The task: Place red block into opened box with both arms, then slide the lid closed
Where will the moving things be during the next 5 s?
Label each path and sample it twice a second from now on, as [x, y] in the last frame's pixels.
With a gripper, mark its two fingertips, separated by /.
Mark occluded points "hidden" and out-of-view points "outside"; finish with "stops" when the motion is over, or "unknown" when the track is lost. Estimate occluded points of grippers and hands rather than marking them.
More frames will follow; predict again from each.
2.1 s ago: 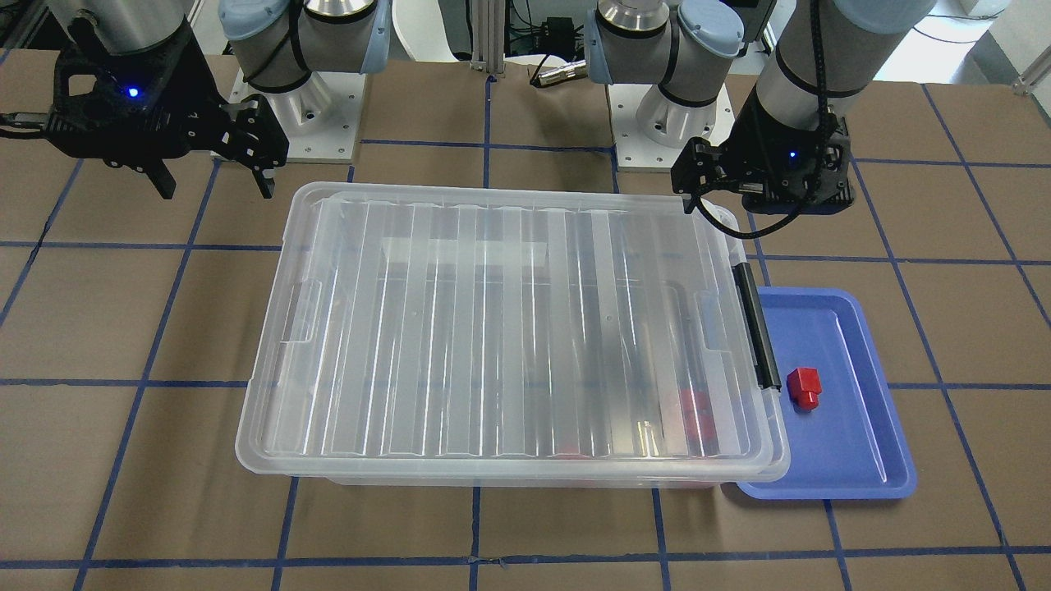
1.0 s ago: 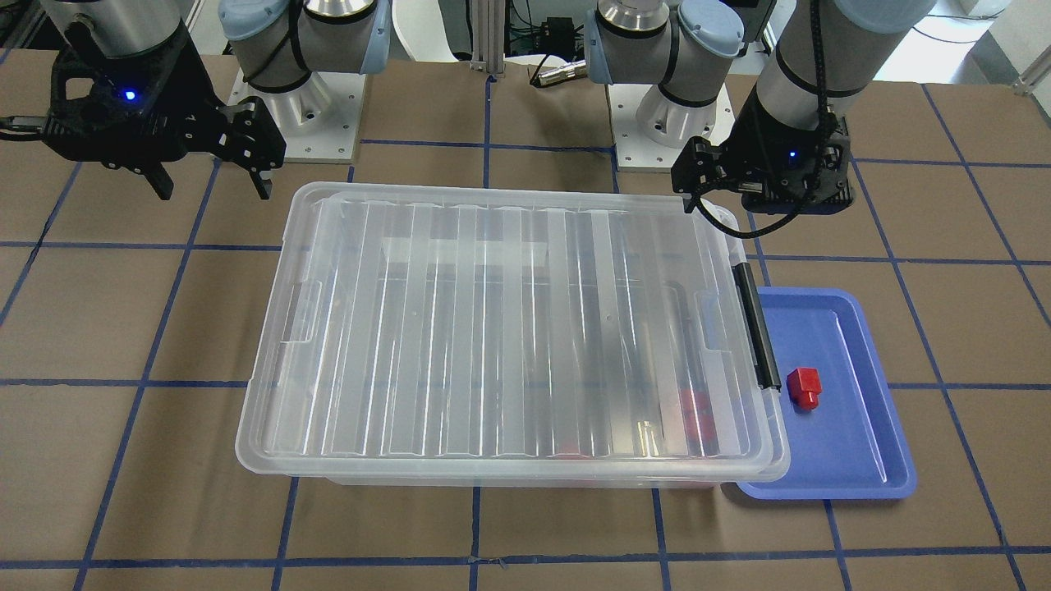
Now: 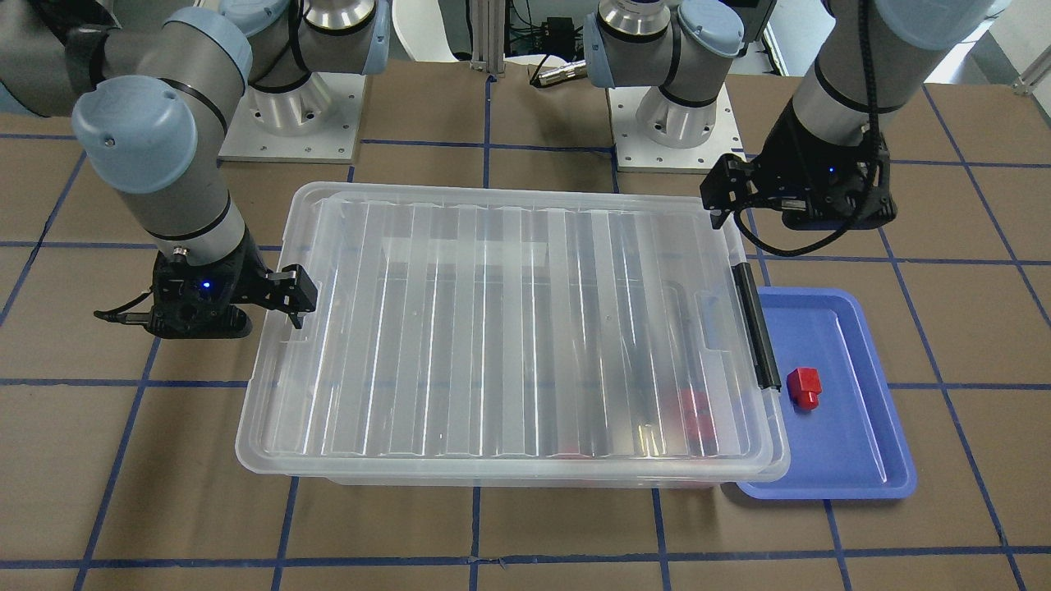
clear plastic lid: [507, 333] [467, 333] [429, 333] [396, 332] [362, 330] [339, 329] [320, 328] stops
red block: [805, 387] [805, 387] [805, 387] [805, 387] [805, 387] [805, 388] [808, 384] [818, 352] [828, 321] [830, 293] [746, 299]
robot's left gripper: [783, 221]/[708, 221] [856, 252]/[783, 251] [894, 305]/[826, 302] [875, 344]/[813, 340] [857, 370]/[799, 366] [841, 392]/[787, 388] [820, 394]/[788, 392] [820, 392]/[800, 390] [872, 348]/[849, 346] [839, 295]/[813, 292] [741, 289]/[715, 288]
robot's right gripper: [297, 321]/[224, 322] [268, 328]/[193, 331] [212, 328]/[134, 333] [175, 326]/[96, 334] [146, 323]/[66, 332] [112, 319]/[30, 329] [98, 316]/[15, 326] [87, 312]/[2, 322] [35, 240]/outside [47, 152]/outside [132, 178]/[34, 174]

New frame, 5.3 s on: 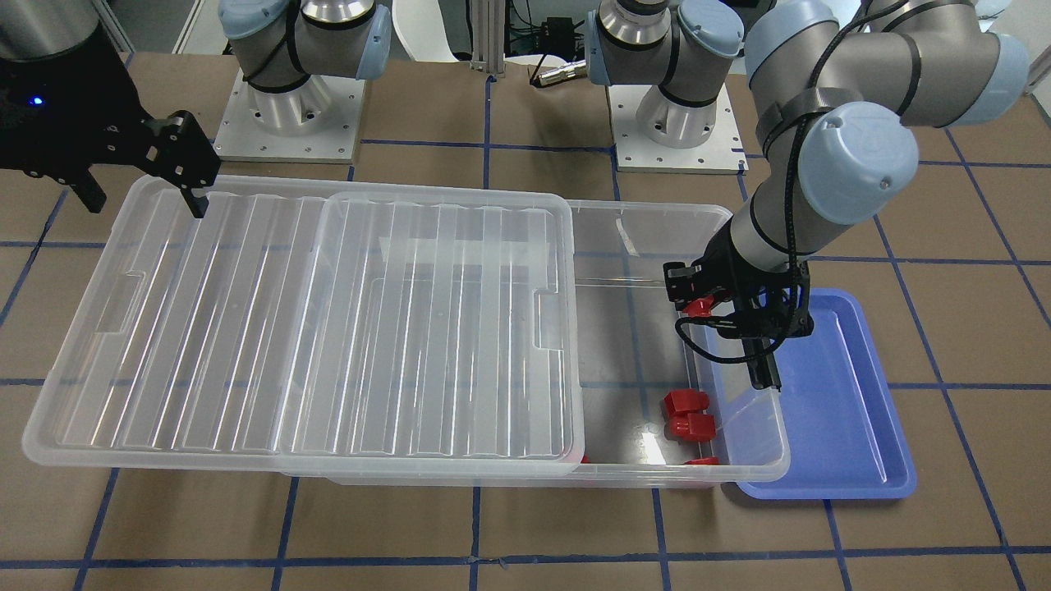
red block: [698, 302] [678, 319] [658, 335] [638, 352] [636, 358] stops
robot's left gripper: [709, 301]/[683, 302] [669, 323]/[646, 323] [648, 338]/[625, 337] [642, 350]/[620, 350] [641, 356]/[619, 356] [639, 359]/[618, 359] [640, 359]/[619, 359] [648, 359]/[613, 360] [670, 362]/[619, 363] [700, 345]/[636, 347] [724, 299]/[653, 300]
robot's right gripper: [193, 209]/[98, 203] [230, 229]/[135, 225] [237, 230]/[144, 228] [235, 230]/[142, 227] [234, 229]/[141, 226] [234, 228]/[140, 225] [234, 228]/[140, 225] [234, 228]/[140, 225] [224, 228]/[129, 225] [169, 221]/[71, 220] [43, 203]/outside

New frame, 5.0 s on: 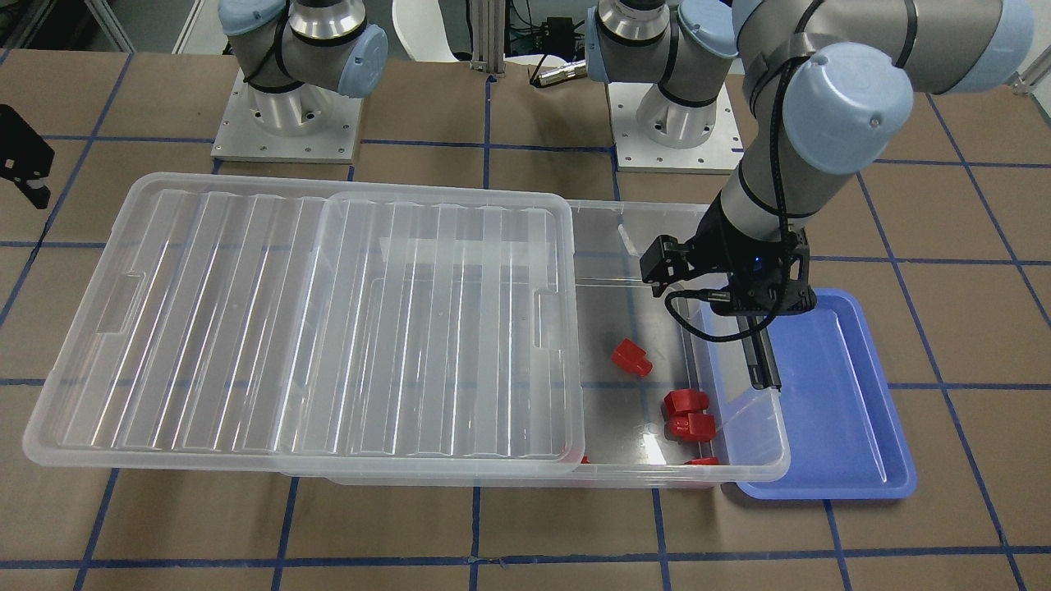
clear plastic lid: [320, 328] [320, 328] [320, 328] [343, 329] [389, 331] [435, 333] [469, 334] [497, 335] [506, 335] stops
robot's left gripper: [724, 298]/[654, 299] [741, 247]/[667, 247] [749, 234]/[674, 233] stops
robot's right gripper: [41, 203]/outside [26, 249]/outside [66, 289]/outside [88, 293]/[12, 296] [133, 304]/[58, 303] [193, 311]/[119, 308] [240, 313]/[166, 311] [257, 314]/[183, 312] [236, 320]/[156, 319] [207, 239]/[114, 236] [272, 214]/[184, 211]

